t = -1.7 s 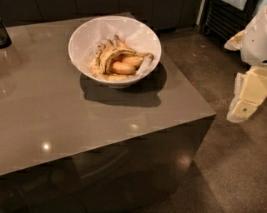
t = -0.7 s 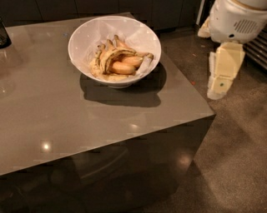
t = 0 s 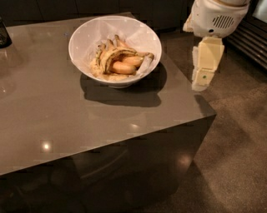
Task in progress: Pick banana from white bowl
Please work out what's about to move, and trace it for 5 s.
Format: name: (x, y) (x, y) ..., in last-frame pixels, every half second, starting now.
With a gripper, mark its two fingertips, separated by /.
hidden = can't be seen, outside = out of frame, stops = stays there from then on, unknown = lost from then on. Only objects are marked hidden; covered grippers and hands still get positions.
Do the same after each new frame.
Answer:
robot gripper: (199, 88)/(185, 29) (187, 80)/(173, 24) (176, 72)/(161, 20) (168, 66)/(153, 13) (158, 59)/(142, 8) (148, 52)/(129, 3) (141, 48)/(123, 1) (137, 48)/(122, 2) (135, 52)/(122, 7) (131, 51)/(122, 19) (129, 50)/(122, 25)

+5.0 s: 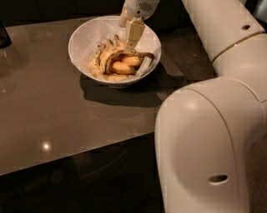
spotted yellow banana: (118, 57) (118, 57) (118, 57) (118, 57) (118, 57) (119, 57) (119, 56) (119, 55) (118, 52) stops
robot gripper: (129, 50)/(122, 25) (126, 51)/(120, 30) (124, 53)/(119, 34) (124, 55)/(119, 38) (123, 57)/(119, 42) (124, 57)/(121, 45) (124, 56)/(122, 46) (124, 54)/(122, 44) (123, 50)/(119, 40) (120, 46)/(116, 36) (120, 49)/(116, 37)

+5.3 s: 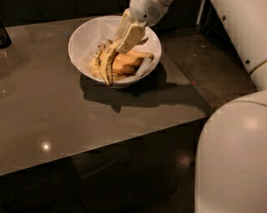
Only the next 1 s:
spotted yellow banana: (117, 55) (114, 62) (109, 64)
robot gripper: (121, 52)/(116, 41) (118, 60)/(113, 48) (113, 62)/(108, 50)

